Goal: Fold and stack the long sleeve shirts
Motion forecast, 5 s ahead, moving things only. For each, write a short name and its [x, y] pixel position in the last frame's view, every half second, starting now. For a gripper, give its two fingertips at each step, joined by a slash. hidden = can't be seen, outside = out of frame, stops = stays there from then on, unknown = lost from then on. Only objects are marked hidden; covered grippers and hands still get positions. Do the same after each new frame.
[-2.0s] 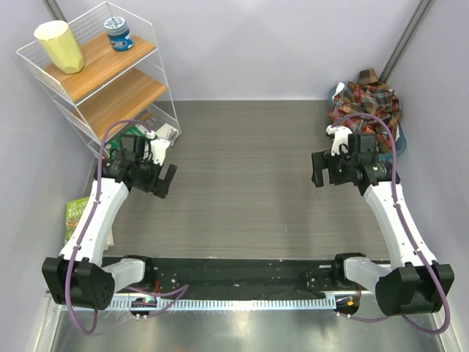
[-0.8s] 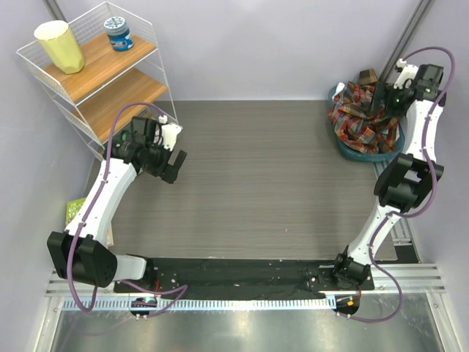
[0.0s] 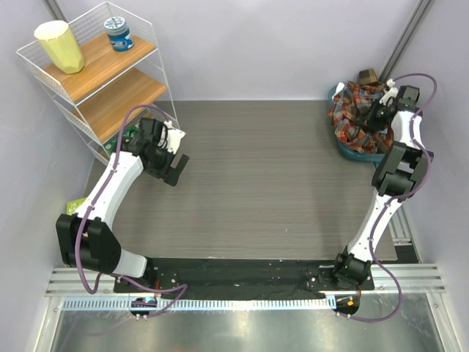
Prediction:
red plaid long sleeve shirt: [363, 115] [370, 67] [288, 131] [259, 158] [256, 161] [256, 161] [254, 158] [259, 151] [260, 149] [249, 160] [240, 174]
robot's left gripper: [154, 171]/[176, 183] [150, 159]/[175, 170] [146, 150]/[173, 157] [169, 172]/[188, 187] [184, 164]/[199, 176] [184, 166]/[198, 175] [177, 160]/[177, 160] [177, 152]/[191, 159] [193, 163]/[194, 164] [163, 184]/[168, 188] [202, 123]/[218, 135]
robot's right gripper: [356, 124]/[357, 124] [386, 42]/[386, 42] [308, 76]/[320, 75] [305, 165]/[323, 164] [277, 197]/[290, 186] [261, 190]/[269, 184] [287, 121]/[287, 121] [299, 109]/[299, 109] [309, 91]/[309, 91] [303, 148]/[303, 148] [299, 203]/[299, 203]

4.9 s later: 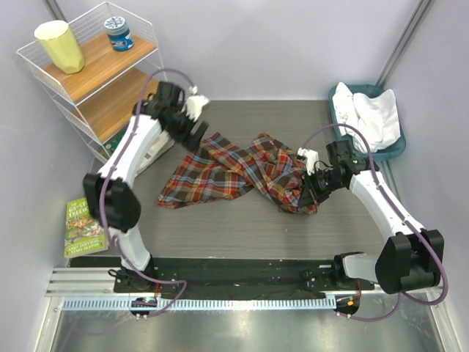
red plaid long sleeve shirt: [240, 174] [240, 174] [240, 174] [240, 174] [234, 151] [227, 171] [224, 183] [224, 183] [224, 183] [225, 183] [232, 189]
robot's left gripper: [184, 137]/[199, 150] [242, 145]/[258, 159] [245, 137]/[262, 149] [258, 143]/[259, 144] [237, 91]/[238, 91] [207, 153]/[208, 153] [215, 140]/[231, 150] [236, 167]/[248, 179] [247, 166]/[248, 167] [251, 154]/[251, 154] [224, 236]/[219, 250]
robot's right gripper: [299, 204]/[299, 204] [301, 200]/[301, 200] [301, 200]/[301, 200] [301, 201]/[301, 201] [299, 189]/[299, 189] [301, 182]/[301, 182] [301, 190]/[301, 190] [302, 192]/[302, 192] [301, 195]/[301, 195] [300, 190]/[300, 190] [298, 180]/[298, 180]

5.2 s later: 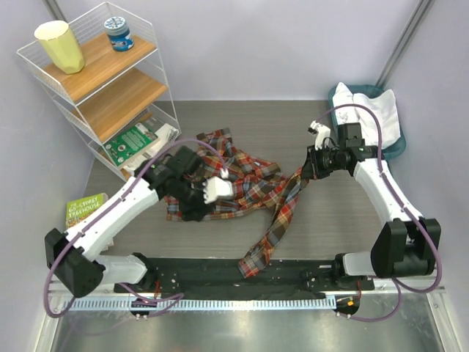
red plaid long sleeve shirt: [234, 192] [235, 194] [236, 194] [237, 194] [237, 195] [237, 195] [237, 195] [240, 196] [244, 194] [238, 141] [306, 126]
robot's left gripper: [201, 207]/[202, 221] [180, 201]/[186, 211] [174, 189]/[182, 198] [174, 192]/[184, 202] [173, 199]/[183, 209] [173, 202]/[181, 210] [169, 211]/[174, 222] [179, 213]/[182, 225] [176, 209]/[176, 210] [161, 114]/[161, 114] [121, 102]/[122, 102]
robot's right gripper: [300, 176]/[300, 176] [310, 190]/[317, 185] [314, 206]/[323, 190] [295, 196]/[297, 185] [299, 198]/[300, 193] [309, 202]/[309, 202] [310, 202]/[310, 202] [311, 196]/[311, 196] [319, 185]/[319, 185] [355, 88]/[355, 88] outside

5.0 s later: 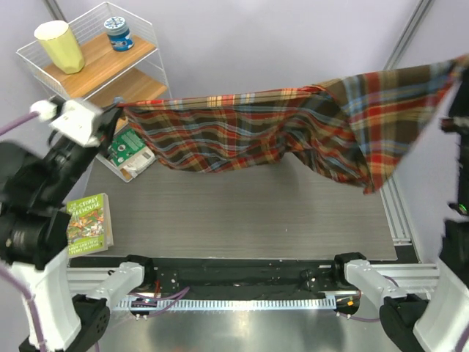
red plaid long sleeve shirt: [308, 125] [297, 186] [244, 203] [247, 204] [250, 205] [251, 206] [250, 207] [244, 206] stops
robot's left gripper: [121, 102]/[122, 102] [76, 92]/[76, 93] [176, 121]/[176, 121] [169, 126]/[188, 138] [172, 170]/[188, 182] [180, 168]/[193, 177] [185, 160]/[191, 165] [165, 164]/[172, 170] stops
robot's right gripper: outside outside [333, 74]/[333, 74] [312, 99]/[333, 82] [328, 153]/[344, 142] [334, 168]/[341, 163] [334, 160]/[340, 155] [328, 167]/[335, 162] [319, 156]/[329, 150] [317, 156]/[319, 155] [328, 131]/[328, 131]

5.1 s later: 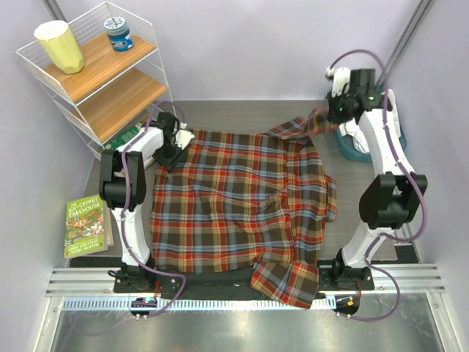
red plaid long sleeve shirt: [243, 205] [243, 199] [243, 200] [243, 201] [244, 197] [245, 194] [246, 192] [254, 180] [251, 181] stops
robot's left gripper: [163, 166]/[171, 172] [167, 161]/[178, 168] [168, 154]/[182, 162] [171, 167]/[182, 174] [181, 154]/[191, 159] [174, 166]/[188, 174] [169, 189]/[182, 197] [170, 179]/[183, 187] [173, 176]/[185, 190] [169, 221]/[176, 233] [171, 207]/[177, 223]
robot's right gripper: [329, 120]/[329, 120] [269, 77]/[275, 76] [307, 123]/[318, 118] [313, 167]/[317, 165] [320, 137]/[325, 135] [315, 168]/[322, 162] [320, 194]/[326, 190] [326, 174]/[335, 166] [316, 194]/[322, 187] [318, 225]/[323, 217] [315, 214]/[320, 204]

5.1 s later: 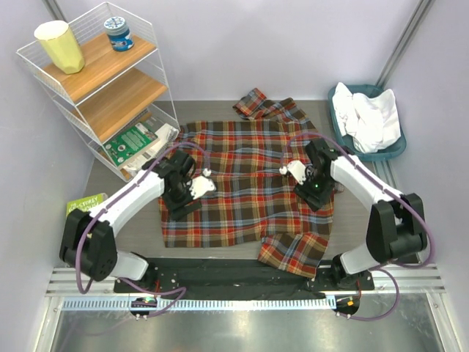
robot's left gripper: [173, 204]/[179, 220] [170, 215]/[176, 229] [175, 197]/[182, 214] [181, 193]/[190, 206] [181, 174]/[193, 191] [194, 128]/[207, 141] [187, 123]/[203, 132] [185, 122]/[203, 129] [188, 123]/[205, 129] [187, 126]/[203, 129] [183, 122]/[197, 126]
robot's right gripper: [313, 211]/[319, 202] [316, 225]/[320, 216] [310, 212]/[315, 202] [304, 203]/[310, 195] [304, 178]/[311, 171] [303, 133]/[313, 130] [301, 121]/[314, 120] [300, 121]/[311, 120] [305, 121]/[305, 121] stops

